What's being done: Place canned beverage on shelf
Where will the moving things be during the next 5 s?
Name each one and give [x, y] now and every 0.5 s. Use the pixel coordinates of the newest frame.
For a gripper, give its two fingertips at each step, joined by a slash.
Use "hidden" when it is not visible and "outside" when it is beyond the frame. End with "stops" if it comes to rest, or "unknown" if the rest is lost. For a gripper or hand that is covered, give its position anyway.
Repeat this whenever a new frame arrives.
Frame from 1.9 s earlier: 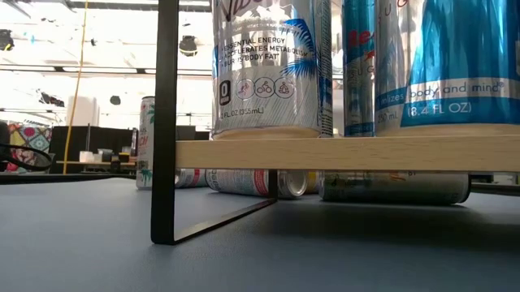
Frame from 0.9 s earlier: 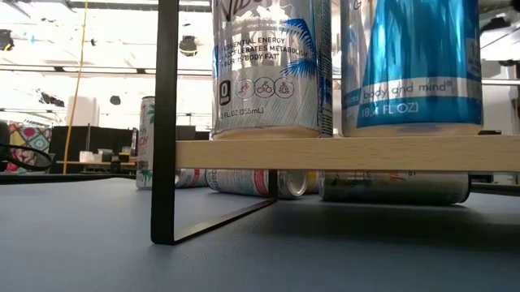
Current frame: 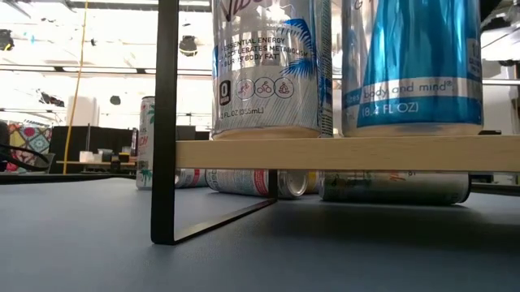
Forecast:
white and orange beverage can: [395, 178] [395, 178] [395, 178] [394, 178] [390, 177] hidden [473, 83] hidden hidden hidden hidden
blue and silver Red Bull can: [412, 67] [412, 67] [412, 67] [412, 67] [412, 67] [412, 67] [412, 67] [412, 67] [420, 67] [432, 67] [445, 67]
wooden shelf with black metal frame: [336, 146] [336, 146] [336, 146] [336, 146] [336, 146] [336, 146] [336, 146] [336, 146] [340, 146] [347, 146] [354, 146]
robot's right gripper: [461, 48]/[452, 54] [426, 135]/[418, 138] [423, 150]/[410, 158] [434, 176]/[418, 180] [428, 189]/[419, 189] [454, 119]/[446, 119] [477, 85]/[471, 91] outside outside outside outside

